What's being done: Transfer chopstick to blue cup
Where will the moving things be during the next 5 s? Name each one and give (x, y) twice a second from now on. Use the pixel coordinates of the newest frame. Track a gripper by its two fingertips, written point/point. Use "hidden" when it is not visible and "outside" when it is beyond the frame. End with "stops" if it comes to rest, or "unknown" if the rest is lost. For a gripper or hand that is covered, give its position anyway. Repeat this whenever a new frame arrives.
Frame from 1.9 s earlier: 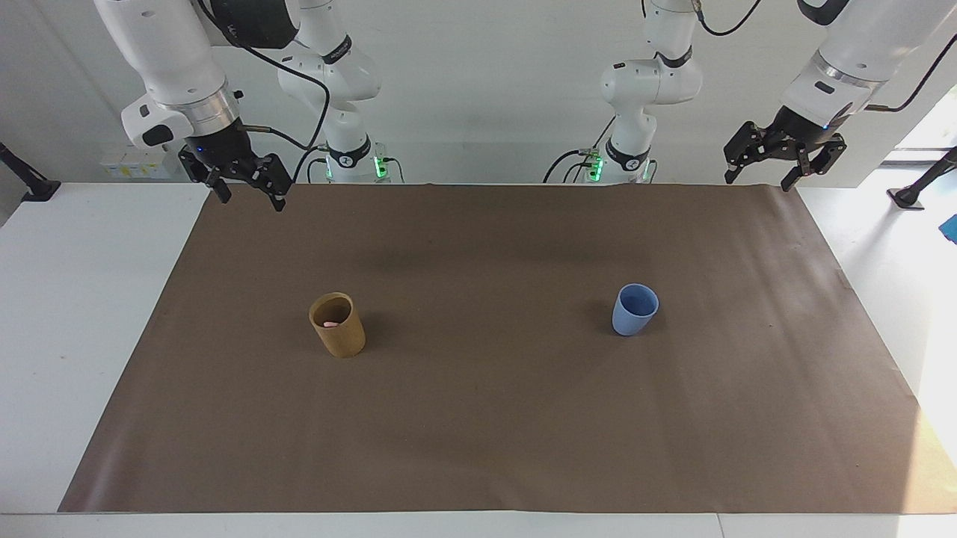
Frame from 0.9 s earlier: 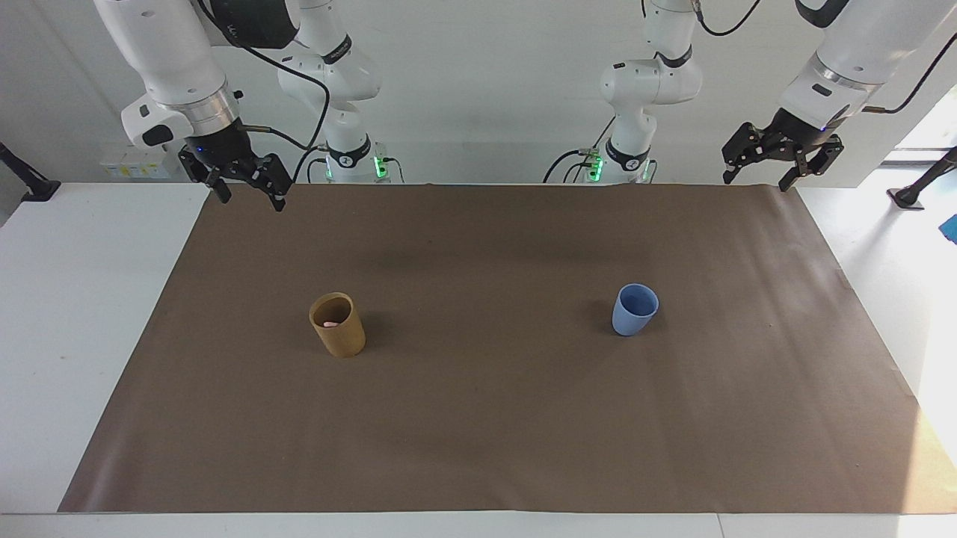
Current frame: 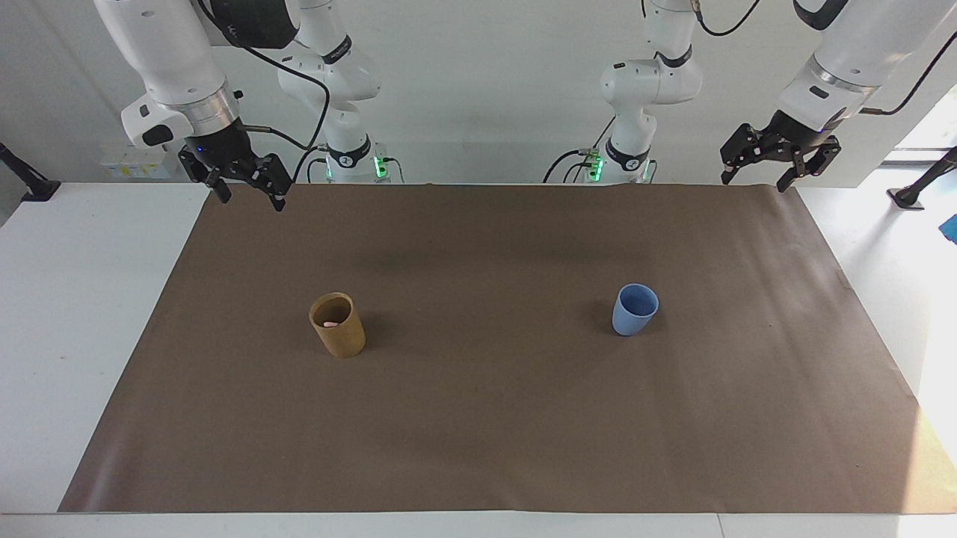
blue cup: (634, 309) (634, 309) (634, 309) (634, 309) (635, 309) (636, 307) (597, 294) (538, 290) (505, 298) stops
robot's left gripper: (729, 180)/(781, 187) (721, 180)/(773, 188) (680, 250)/(725, 252) (645, 300)/(684, 294) (637, 307)/(667, 302) (651, 308)/(654, 308) (629, 293)/(631, 293) (540, 285)/(542, 285) (519, 297)/(521, 297) (506, 303)/(520, 302) (535, 291)/(580, 291)
robot's right gripper: (228, 199)/(279, 207) (228, 199)/(279, 207) (228, 199)/(279, 207) (228, 199)/(279, 207) (228, 199)/(279, 207) (228, 199)/(279, 207) (228, 199)/(279, 207) (228, 199)/(279, 207) (228, 199)/(279, 207) (216, 201)/(267, 210) (257, 269)/(309, 273)

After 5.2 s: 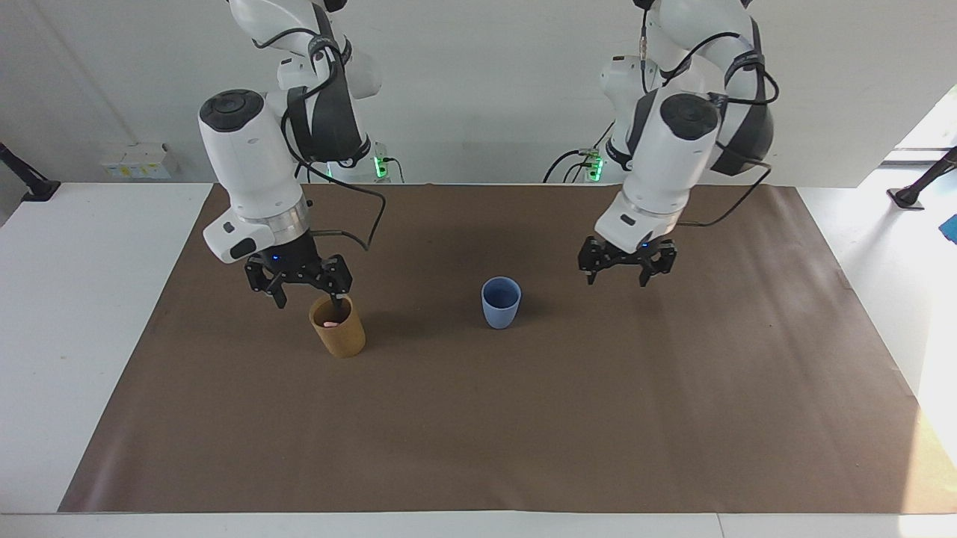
pink chopstick: (335, 326) (335, 326) (338, 324) (333, 292) (421, 268) (499, 264) (501, 271) (492, 280) (490, 290) (492, 307) (493, 305)
robot's left gripper: (596, 281)/(645, 283) (699, 260)/(750, 263) (709, 251)/(761, 254) (728, 192)/(782, 194) (730, 166)/(786, 171) stops
robot's right gripper: (286, 306)/(337, 308) (309, 332)/(342, 332) (320, 330)/(325, 330) (285, 274)/(291, 274) (394, 250)/(400, 249) (514, 241)/(519, 240) (500, 256)/(505, 255) (496, 265)/(501, 264) (487, 270)/(516, 264) (436, 275)/(485, 272) (302, 243)/(352, 252)

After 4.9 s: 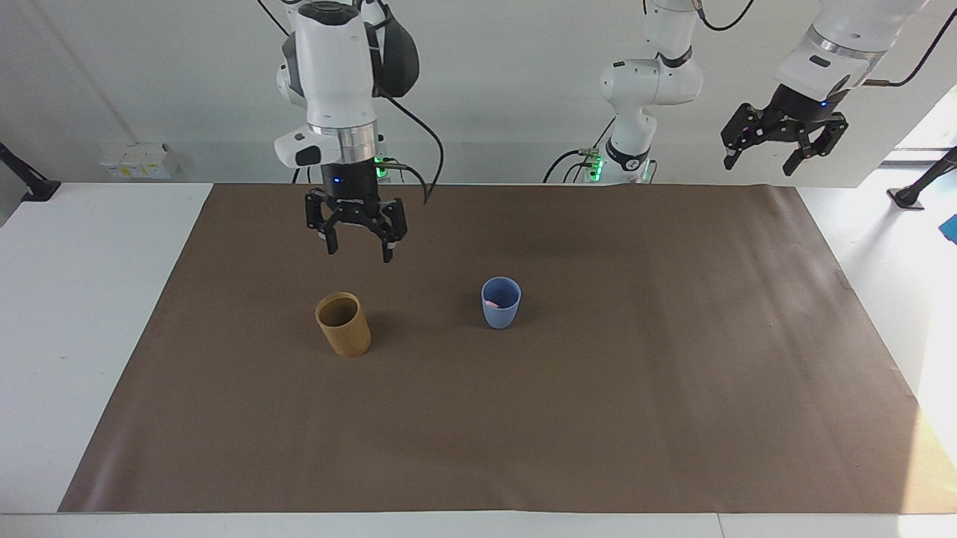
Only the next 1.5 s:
robot's right gripper: (332, 251)/(383, 259) (218, 209)/(269, 221) (229, 200)/(281, 211) (240, 200)/(291, 210)

